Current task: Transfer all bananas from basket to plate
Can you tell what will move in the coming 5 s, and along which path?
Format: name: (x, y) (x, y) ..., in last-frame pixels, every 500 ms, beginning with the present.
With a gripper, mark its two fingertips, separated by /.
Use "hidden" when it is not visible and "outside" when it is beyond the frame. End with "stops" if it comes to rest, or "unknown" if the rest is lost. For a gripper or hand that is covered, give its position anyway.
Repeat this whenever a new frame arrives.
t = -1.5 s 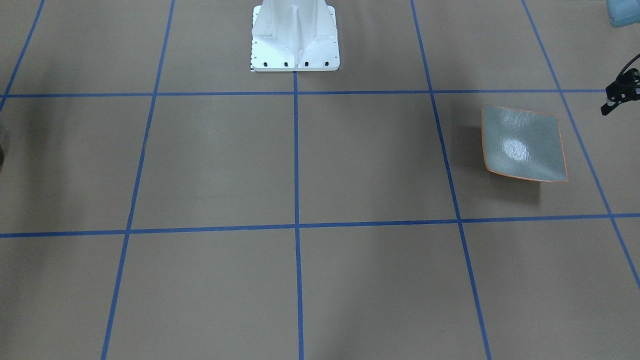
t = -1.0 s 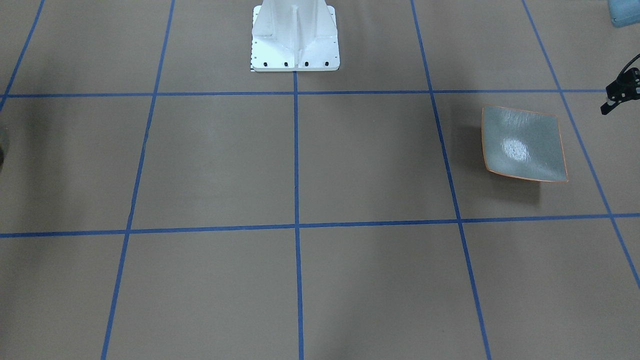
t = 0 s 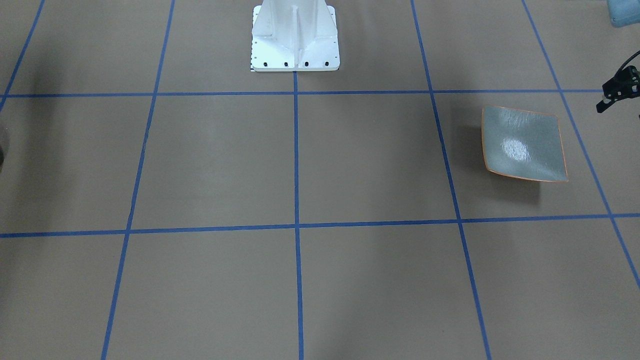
robot's left gripper: (638, 120)/(599, 111) (636, 118)/(597, 109) (636, 117)/(597, 108) (636, 116)/(597, 107) (635, 113)/(596, 103) (635, 112)/(596, 102) (634, 111)/(595, 101) (628, 109)/(591, 98) (612, 117)/(576, 107) (554, 129)/(520, 120) (466, 130)/(431, 123)
robot's right gripper: outside outside outside outside outside outside outside outside outside (20, 159)/(8, 161) (180, 143)/(168, 145)

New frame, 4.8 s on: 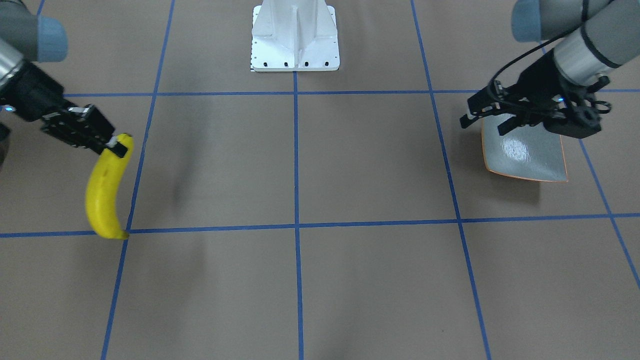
yellow banana: (104, 187) (177, 157) (251, 127) (307, 103) (312, 101) (317, 99) (321, 98) (325, 99) (362, 110) (439, 127) (475, 134)
robot's left gripper: (498, 133)/(464, 125) (432, 134)/(397, 129) (395, 142)/(364, 138) (369, 132)/(338, 128) (338, 118)/(307, 113) (328, 111)/(299, 106) (317, 109)/(303, 108) (320, 111)/(307, 110) (360, 124)/(348, 124) (435, 137)/(424, 135) (496, 142)/(484, 139)
robot's right gripper: (123, 154)/(111, 156) (252, 118)/(240, 123) (301, 84)/(290, 91) (319, 68)/(307, 75) (323, 64)/(311, 72) (326, 61)/(314, 70) (326, 62)/(314, 70) (320, 62)/(297, 78) (293, 69)/(265, 87) (260, 86)/(232, 101) (251, 98)/(223, 110)

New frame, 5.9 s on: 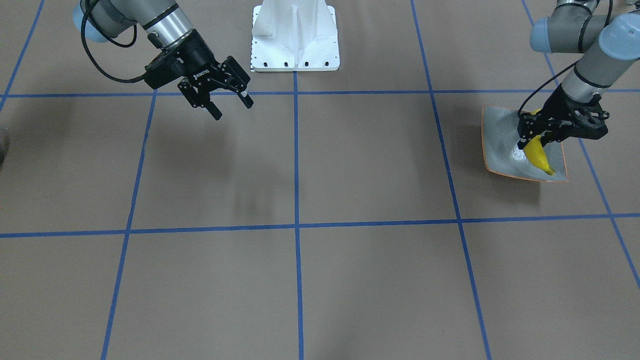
robot's left gripper: (534, 150)/(519, 148) (539, 149)/(524, 147) (541, 147)/(520, 145) (536, 144)/(514, 141) stops
robot's right gripper: (249, 107)/(221, 118) (248, 110)/(219, 120) (230, 121)/(201, 129) (162, 140)/(131, 146) (18, 147)/outside outside outside outside outside outside outside

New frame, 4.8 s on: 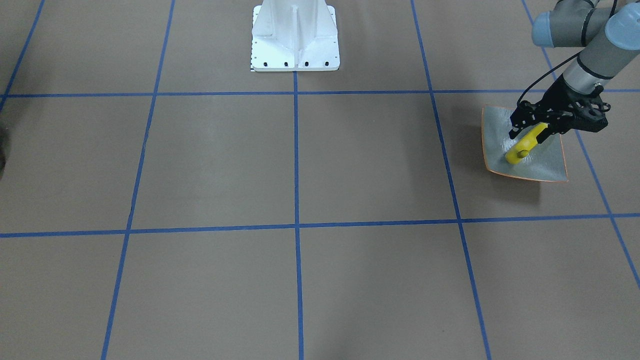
yellow banana: hidden hidden hidden (59, 152) (160, 151) (199, 143) (228, 134) (242, 127) (246, 123) (249, 121) (259, 121)
robot's left gripper: (536, 142)/(511, 138) (532, 143)/(507, 138) (495, 146)/(471, 136) (422, 145)/(397, 130) (346, 130)/(316, 107) (294, 111)/(261, 86) (273, 107)/(239, 82) (267, 110)/(234, 85) (265, 108)/(233, 84) (255, 102)/(239, 91) (258, 102)/(244, 93)
robot's right gripper: outside outside outside (52, 160)/(39, 165) (160, 159)/(146, 162) (218, 149)/(204, 152) (235, 139)/(221, 142) (243, 132)/(229, 136) (247, 125)/(233, 130) (249, 123)/(235, 128) (253, 111)/(224, 125)

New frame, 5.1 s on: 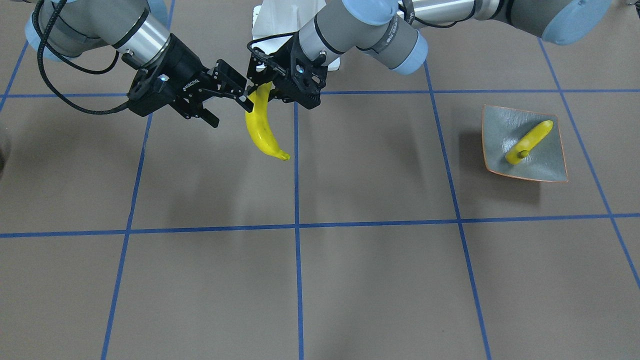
yellow banana: (261, 121) (346, 142) (431, 148) (516, 153) (564, 157) (572, 160) (565, 162) (560, 162) (559, 160) (557, 159) (550, 158)
robot's left gripper: (262, 102)/(249, 93) (342, 124)/(330, 116) (443, 136)/(432, 127) (522, 141)/(510, 131) (569, 145)/(555, 136) (583, 154)/(568, 147) (573, 154)/(559, 147) (569, 152)/(555, 145) (567, 151)/(555, 143) stops
robot's right gripper: (250, 110)/(219, 124) (204, 125)/(174, 136) (174, 141)/(147, 149) (170, 147)/(142, 154) stops

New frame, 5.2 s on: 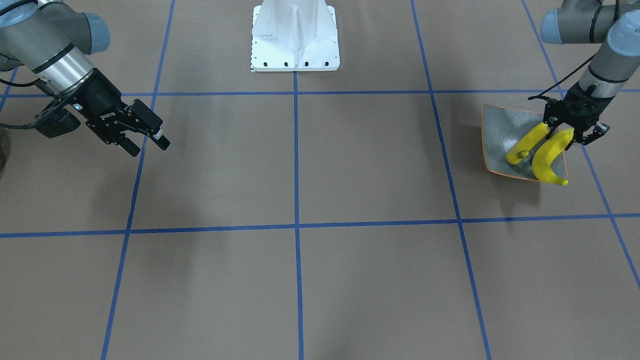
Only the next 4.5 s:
yellow banana: (547, 157) (543, 154) (538, 151) stops
robot's left gripper: (565, 149)/(549, 139) (572, 151)/(541, 133) (554, 149)/(524, 129) (525, 142)/(493, 125) (516, 141)/(484, 127) stops
robot's right gripper: (166, 148)/(139, 154) (165, 148)/(138, 154) (152, 151)/(125, 156) (84, 159)/(54, 164) outside outside outside outside outside outside

